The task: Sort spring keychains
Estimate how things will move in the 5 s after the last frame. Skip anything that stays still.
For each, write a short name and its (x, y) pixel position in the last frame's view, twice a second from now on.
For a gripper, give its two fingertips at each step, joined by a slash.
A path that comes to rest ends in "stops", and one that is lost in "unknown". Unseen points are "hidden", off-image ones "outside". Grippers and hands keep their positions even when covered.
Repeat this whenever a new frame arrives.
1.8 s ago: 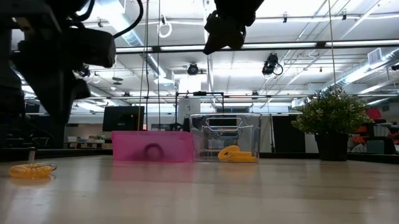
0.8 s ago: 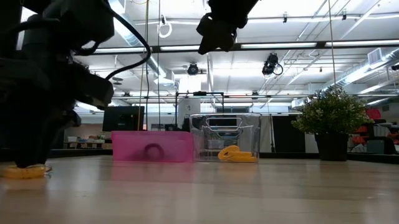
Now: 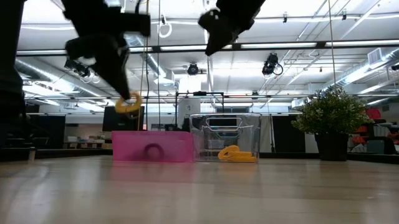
orange coiled spring keychain: (128, 103) (156, 66) (174, 42) (178, 39) (182, 38) (188, 46) (210, 72) (232, 95) (237, 120) (241, 145) (242, 150)
robot's left gripper: (127, 98)/(127, 98) (153, 49)/(153, 49) (171, 35)/(171, 35) (172, 35)/(172, 35) (176, 33)/(176, 33) (176, 36)/(176, 36) stops
robot's right gripper: (209, 54)/(215, 47) (187, 7)/(193, 13) (188, 21)/(194, 29) (190, 32)/(196, 38) (186, 42)/(191, 47) (191, 49)/(192, 49) (216, 76)/(217, 76) (239, 95)/(240, 94) (237, 101)/(242, 98) (237, 97)/(243, 93) (236, 95)/(239, 89)

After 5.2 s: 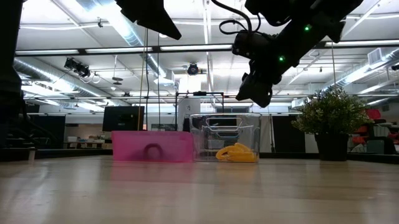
robot's left gripper: (177, 34)/(178, 35) (172, 51)/(174, 52) (156, 64)/(155, 61) (148, 54)/(146, 51) (142, 51)/(140, 48) (116, 42)/(113, 39) (113, 41)/(110, 38) (121, 68)/(119, 65) (121, 73)/(119, 71) stops
robot's right gripper: (238, 97)/(241, 90) (231, 104)/(234, 99) (244, 30)/(243, 36) (256, 30)/(254, 37) (263, 33)/(262, 40) (325, 18)/(320, 26) (337, 19)/(332, 27) (328, 59)/(324, 64) (327, 77)/(322, 79) (325, 66)/(321, 70) (325, 66)/(321, 70)

